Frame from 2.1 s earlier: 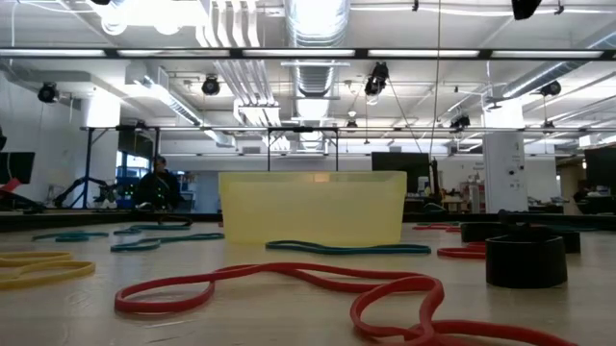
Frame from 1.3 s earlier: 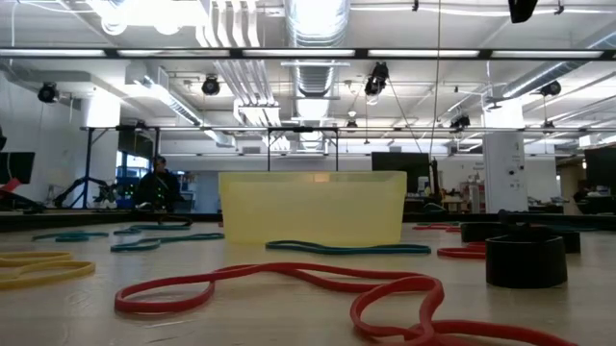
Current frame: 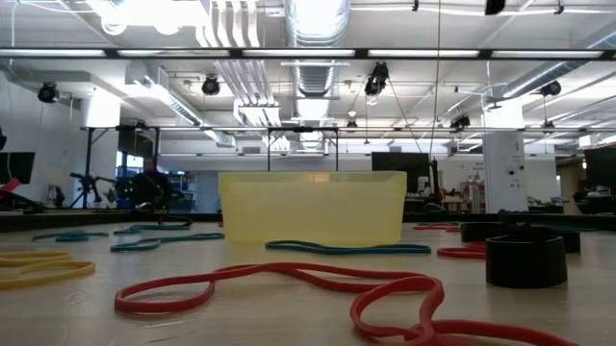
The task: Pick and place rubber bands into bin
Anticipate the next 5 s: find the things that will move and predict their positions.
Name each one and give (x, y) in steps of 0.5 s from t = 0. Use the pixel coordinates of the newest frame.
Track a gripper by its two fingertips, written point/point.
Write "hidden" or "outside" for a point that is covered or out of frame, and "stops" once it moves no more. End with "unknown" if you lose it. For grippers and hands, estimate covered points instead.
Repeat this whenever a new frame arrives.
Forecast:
wide black rubber band: (526, 261) (526, 261) (526, 261) (526, 261) (526, 261) (512, 258) (491, 253) hidden hidden hidden hidden
robot's left gripper: outside outside outside outside outside outside outside outside (183, 58)/(184, 55) (173, 161)/(173, 168) (177, 188)/(176, 195)
robot's right gripper: outside (396, 2)/(398, 17) (563, 69)/(508, 87) (586, 153)/(508, 165) (582, 209)/(524, 209) (602, 287)/(558, 276) (404, 166)/(404, 166) (316, 146)/(320, 149) (373, 100)/(377, 112) (455, 114)/(449, 120) (463, 128)/(460, 133)

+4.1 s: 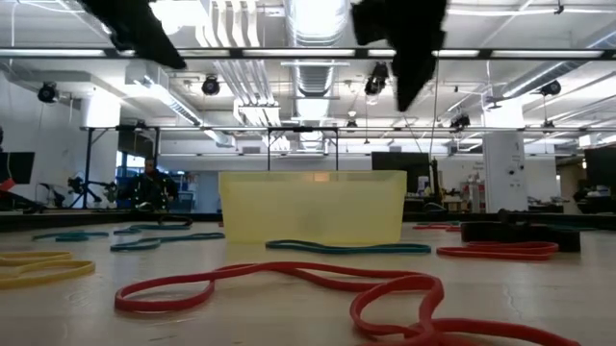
black rubber band: (174, 221) (174, 221) (174, 221) (174, 221) (174, 221) (185, 208) (236, 146) (297, 130) hidden hidden hidden
robot's left gripper: (190, 84)/(192, 84) (175, 167)/(175, 174) (176, 191)/(175, 197) (183, 197)/(182, 200) (173, 219)/(172, 222) (176, 219)/(176, 219) (250, 124)/(250, 124) (304, 134)/(304, 134) (263, 109)/(264, 104) (179, 160)/(183, 156) (197, 147)/(201, 142)
robot's right gripper: (402, 102)/(403, 113) (454, 112)/(450, 118) (458, 131)/(456, 135) (411, 132)/(415, 137) (401, 132)/(407, 137) (401, 132)/(407, 136) (430, 127)/(432, 130) (478, 128)/(480, 133) (479, 128)/(477, 132) (476, 131)/(478, 139) (509, 188)/(532, 198)

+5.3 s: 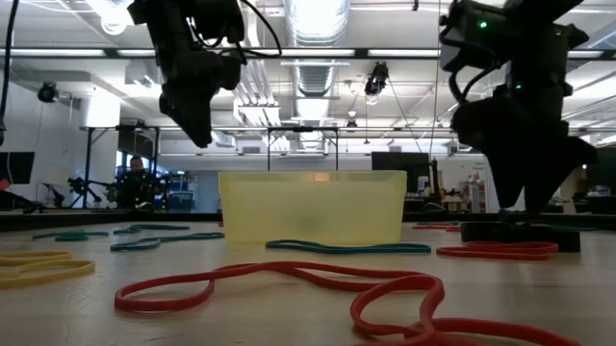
long black rubber band: (520, 236) (520, 236) (505, 232) (379, 150) hidden hidden hidden hidden hidden hidden hidden
robot's left gripper: (203, 146)/(207, 141) (205, 145)/(209, 140) (206, 145)/(211, 140) (207, 145)/(211, 143) (210, 141)/(213, 140) (227, 175)/(225, 175) (249, 201)/(243, 203) (240, 220)/(234, 221) (234, 224)/(233, 224) (270, 163)/(270, 163) (253, 168)/(253, 168)
robot's right gripper: (507, 211)/(530, 216) (505, 243)/(520, 240) (482, 225)/(482, 225) (365, 108)/(365, 108) (328, 136)/(334, 140) (351, 78)/(364, 87) (366, 73)/(378, 82) stops

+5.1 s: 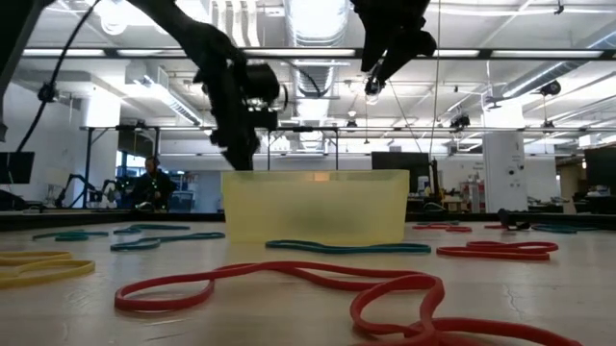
red rubber band: hidden hidden hidden (231, 226) (224, 227) (224, 227) (223, 227) (224, 209) (256, 147) (295, 93) hidden
robot's left gripper: (249, 183)/(248, 183) (261, 212)/(257, 214) (251, 226)/(249, 227) (217, 220)/(217, 220) (244, 188)/(244, 188) (235, 218)/(234, 218) (228, 238)/(227, 238) (232, 203)/(232, 203) (248, 126)/(248, 126) (316, 122)/(316, 122) (310, 113)/(312, 107)
robot's right gripper: (365, 75)/(379, 83) (372, 78)/(385, 85) (372, 78)/(385, 86) (373, 79)/(386, 87) (369, 84)/(383, 91) (372, 89)/(385, 96) (373, 89)/(386, 96) (373, 89)/(386, 96) (373, 90)/(386, 97) (375, 91)/(387, 97) (392, 96)/(401, 101)

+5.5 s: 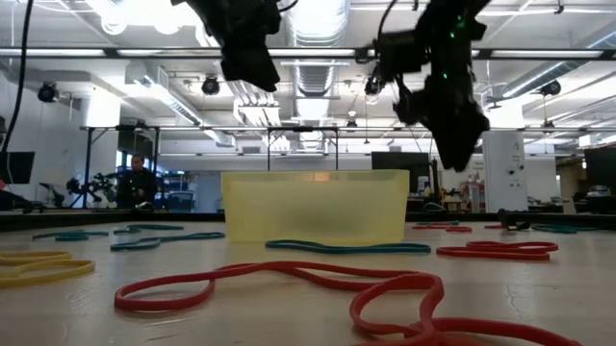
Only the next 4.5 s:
robot's left gripper: (273, 89)/(275, 81) (270, 94)/(273, 85) (270, 94)/(273, 85) (270, 94)/(273, 85) (270, 92)/(272, 83) (247, 102)/(247, 94) (176, 162)/(176, 159) (132, 218)/(133, 220) (142, 218)/(147, 220) (140, 227)/(145, 226)
robot's right gripper: (449, 171)/(459, 173) (440, 213)/(461, 213) (443, 239)/(459, 236) (441, 239)/(444, 239) (414, 166)/(414, 166) (333, 104)/(334, 105) (337, 104)/(347, 115) (347, 100)/(358, 113) (349, 104)/(361, 116) (357, 108)/(368, 120)

